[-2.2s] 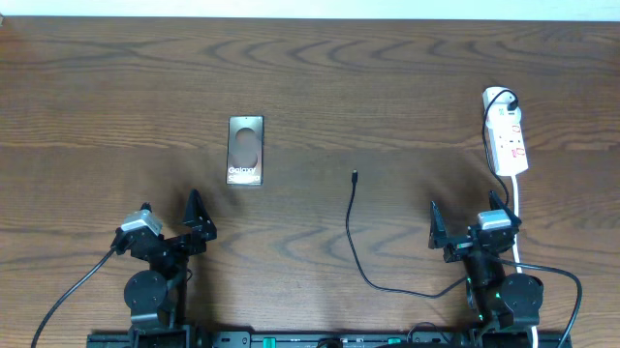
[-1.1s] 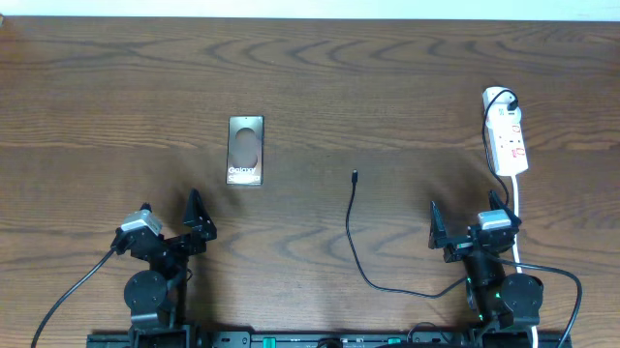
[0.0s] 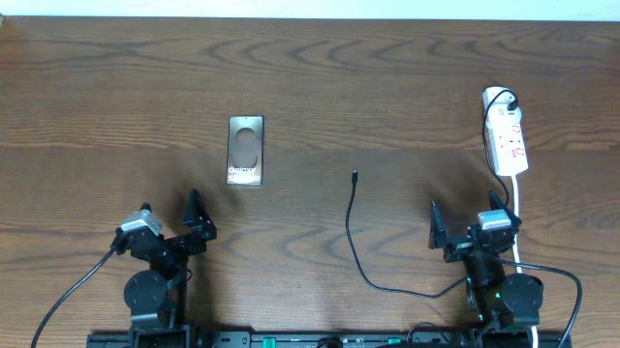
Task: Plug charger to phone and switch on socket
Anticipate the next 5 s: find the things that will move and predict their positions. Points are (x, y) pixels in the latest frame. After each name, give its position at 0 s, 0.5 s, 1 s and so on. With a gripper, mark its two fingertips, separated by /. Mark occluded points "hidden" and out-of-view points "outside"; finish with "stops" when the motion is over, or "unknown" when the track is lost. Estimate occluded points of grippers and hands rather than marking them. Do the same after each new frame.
robot's left gripper: (151, 205)/(195, 193) (151, 205)/(195, 193) (151, 205)/(195, 193) (151, 205)/(195, 193) (157, 210)/(200, 198) (138, 205)/(193, 188) (170, 179)/(186, 174) (182, 170)/(189, 168) (167, 165)/(209, 150) (198, 159)/(244, 150) (223, 155)/(264, 152)

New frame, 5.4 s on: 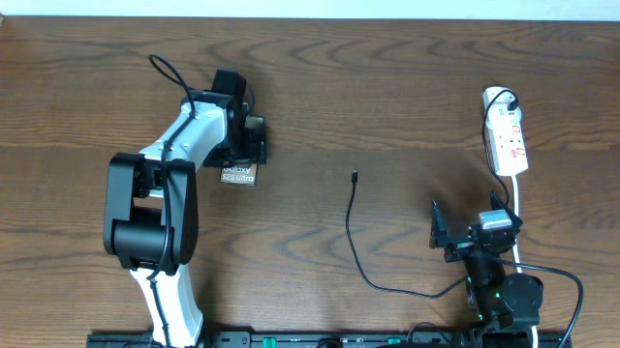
robot's left gripper: (226, 163)/(261, 161) (225, 175)/(263, 169) (220, 165)/(261, 159) (220, 165)/(261, 159) (220, 165)/(261, 159) (220, 165)/(261, 159) (220, 165)/(261, 159) (221, 162)/(262, 156) (229, 161)/(260, 158) (228, 162)/(260, 159) (229, 156)/(261, 152)

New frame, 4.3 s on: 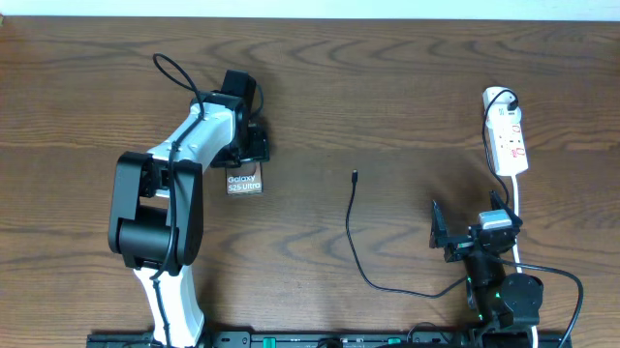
Galaxy smartphone: (243, 159) (243, 155) (252, 160) (255, 136) (263, 143) (279, 151) (279, 150) (280, 149) (281, 136) (285, 106) (285, 95)
robot's left gripper: (229, 161)/(260, 158) (228, 156)/(260, 152) (239, 163)/(271, 158) (240, 138)/(274, 130) (250, 146)/(283, 138) (267, 155)/(301, 149) (264, 152)/(297, 145) (267, 152)/(300, 147) (259, 145)/(297, 134) (281, 94)/(292, 91) (288, 92)/(292, 93)
robot's right gripper: (434, 203)/(487, 194) (434, 203)/(486, 193) (424, 201)/(473, 187) (407, 140)/(434, 124) (318, 172)/(341, 162) (280, 175)/(301, 168) (281, 164)/(294, 160) (287, 163)/(287, 163) (297, 147)/(297, 147) (302, 117)/(302, 117) (301, 112)/(301, 112)

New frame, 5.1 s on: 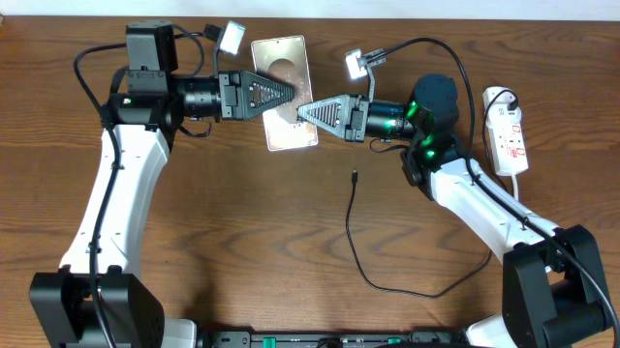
Galaxy smartphone: (285, 94) (285, 92) (279, 120) (274, 148) (270, 166) (269, 169) (269, 169) (269, 169) (265, 168) (269, 164) (274, 164)
robot's left gripper: (289, 93)/(293, 94) (292, 94)/(292, 94) (274, 124)/(275, 124) (271, 166)/(272, 166) (269, 175)/(274, 174) (267, 174)/(277, 173) (259, 173)/(276, 171) (262, 172)/(273, 171) (265, 171)/(268, 170) (273, 172)/(275, 172) (274, 166)/(275, 165)
robot's right gripper: (300, 112)/(300, 112) (301, 110)/(301, 110) (311, 126)/(319, 127) (360, 171)/(379, 173) (359, 177)/(379, 177) (358, 176)/(380, 177) (353, 176)/(384, 177) (357, 176)/(380, 177) (346, 183)/(370, 182) (343, 184)/(365, 182) (351, 189)/(359, 189)

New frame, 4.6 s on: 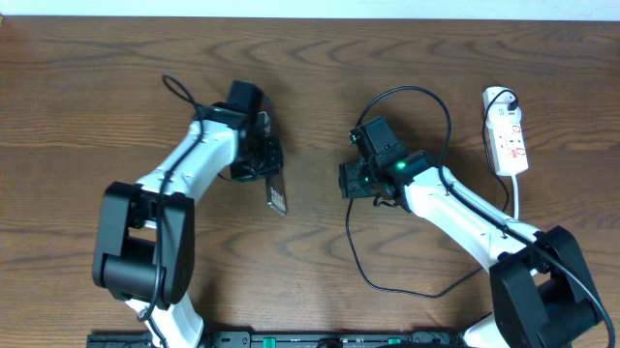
Galaxy smartphone: (270, 163) (275, 164) (280, 165) (284, 166) (284, 162) (285, 158) (284, 151) (283, 126) (252, 100) (251, 82) (251, 65)
black charger cable: (435, 222) (436, 223) (438, 224) (439, 225) (438, 225) (438, 225) (437, 225) (431, 224) (416, 230) (409, 216) (402, 201)
robot's left gripper: (276, 171)/(277, 170) (274, 166)/(276, 165) (284, 165)/(285, 164) (287, 165)/(288, 164) (287, 165)/(288, 164) (287, 161)/(288, 160) (288, 152)/(289, 152) (285, 122)/(286, 122) (254, 93)/(254, 93) (247, 86)/(247, 85) (249, 59)/(249, 58)
robot's right gripper: (340, 181)/(366, 179) (353, 192)/(360, 191) (358, 196)/(366, 196) (359, 191)/(375, 191) (359, 194)/(367, 195) (361, 192)/(361, 192) (352, 194)/(352, 194) (343, 192)/(343, 192) (308, 216)/(308, 216) (294, 187)/(294, 187) (287, 161)/(287, 161)

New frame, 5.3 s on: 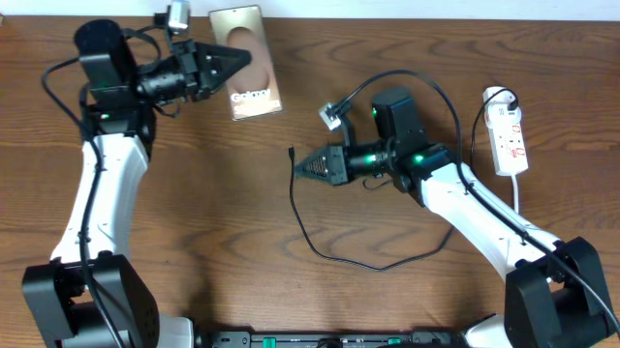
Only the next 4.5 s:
Galaxy smartphone: (246, 63) (212, 102) (207, 112) (206, 113) (206, 115) (205, 113) (204, 94) (209, 82) (223, 80) (237, 79)
black charger cable: (401, 199) (401, 199) (401, 199) (433, 223) (434, 222) (432, 220) (419, 211) (408, 202) (397, 195) (387, 187)
robot's left gripper: (246, 57)/(247, 57) (213, 95)/(213, 94) (208, 106)/(208, 105) (206, 106)/(207, 106) (207, 109)/(208, 108) (207, 109)/(207, 108) (210, 93)/(211, 92) (205, 68)/(206, 68) (241, 76)/(242, 75) (244, 72)/(244, 72)
robot's right gripper: (296, 171)/(297, 171) (281, 162)/(306, 155) (293, 178)/(301, 175) (334, 209)/(345, 204) (335, 205)/(345, 200) (335, 197)/(339, 196) (328, 183)/(328, 183) (292, 178)/(292, 178) (275, 173)/(275, 173) (266, 166)/(266, 166)

